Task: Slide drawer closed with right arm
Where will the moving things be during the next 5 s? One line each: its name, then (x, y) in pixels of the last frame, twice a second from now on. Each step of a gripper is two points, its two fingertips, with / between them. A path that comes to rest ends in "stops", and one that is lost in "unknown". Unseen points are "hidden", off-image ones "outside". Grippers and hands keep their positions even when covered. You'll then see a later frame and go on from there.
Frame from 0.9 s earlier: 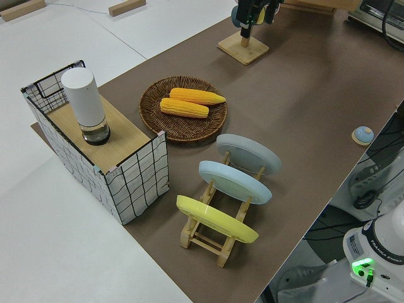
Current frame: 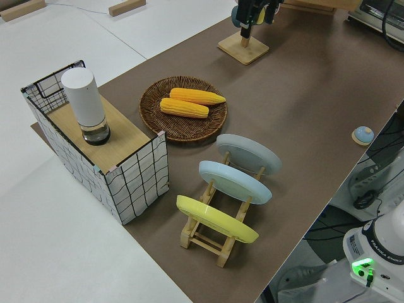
right gripper: outside outside outside outside outside outside outside outside outside (333, 3)/(335, 3) (324, 6)/(326, 5)

